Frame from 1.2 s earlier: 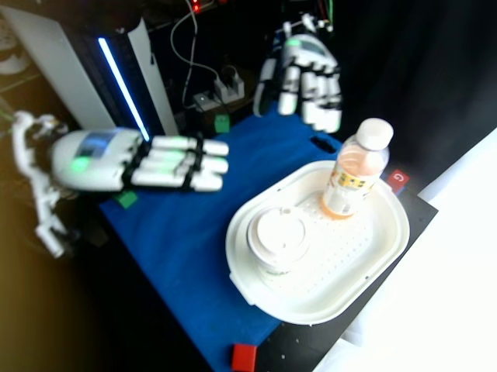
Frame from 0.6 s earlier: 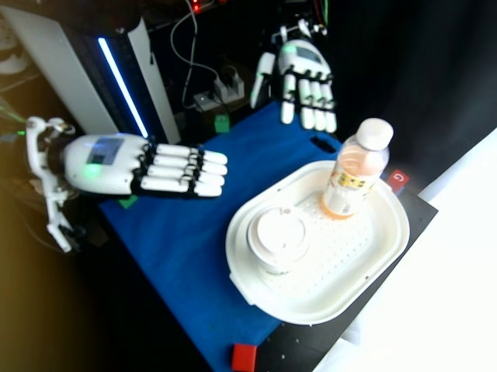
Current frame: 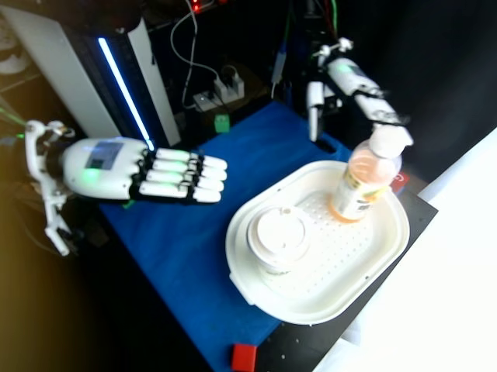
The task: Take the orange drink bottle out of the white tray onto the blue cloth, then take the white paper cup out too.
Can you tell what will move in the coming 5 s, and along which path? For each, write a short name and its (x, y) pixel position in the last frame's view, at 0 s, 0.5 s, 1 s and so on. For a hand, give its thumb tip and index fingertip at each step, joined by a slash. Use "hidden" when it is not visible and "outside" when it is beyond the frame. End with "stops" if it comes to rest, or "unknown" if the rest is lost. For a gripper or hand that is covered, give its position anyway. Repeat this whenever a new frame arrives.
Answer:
orange drink bottle: (367, 176) (373, 181) (372, 184) (368, 185) (363, 186) (344, 152) (301, 105) (275, 99) (276, 120) stops
white paper cup with lid: (279, 239) (279, 239) (279, 242) (280, 263) (281, 285) (280, 291) stops
white perforated tray: (318, 243) (318, 243) (317, 243) (310, 251) (304, 259) stops
left robot hand: (177, 164)/(226, 164) (179, 165)/(228, 164) (181, 165)/(230, 163) (181, 166)/(229, 165) (181, 167)/(228, 167) (180, 169)/(227, 170) (178, 172)/(226, 174) (177, 174)/(226, 176) (176, 175)/(225, 178) (200, 193)/(255, 198) (240, 222)/(305, 232)
right robot hand: (314, 139)/(405, 142) (322, 160)/(417, 167) (338, 169)/(428, 182) (334, 180)/(417, 185) (329, 190)/(405, 188) (320, 162)/(399, 165) (295, 118)/(350, 130) (275, 104)/(318, 123) (269, 115)/(320, 137) (277, 108)/(338, 131) (284, 103)/(350, 124)

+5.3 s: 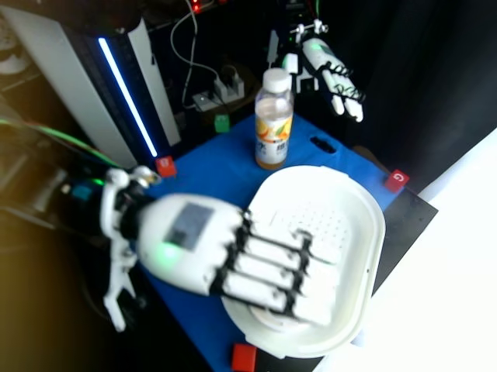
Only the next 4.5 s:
white paper cup with lid: (280, 291) (293, 298) (293, 296) (288, 286) (268, 246) (245, 178) (198, 187) (192, 189) (190, 191) (189, 192)
white perforated tray: (301, 261) (301, 261) (301, 261) (300, 258) (297, 252) stops
left robot hand: (268, 242)/(340, 255) (286, 260)/(358, 306) (286, 261)/(355, 312) (279, 255)/(329, 315) (259, 219)/(308, 265) (233, 151)/(276, 177) (194, 158)/(235, 178) (183, 154)/(228, 160) (175, 148)/(225, 139) (171, 146)/(223, 129)
right robot hand: (289, 99)/(358, 119) (290, 99)/(359, 119) (290, 100)/(361, 116) (290, 99)/(362, 115) (292, 101)/(363, 116) (292, 101)/(363, 117) (294, 104)/(367, 113) stops

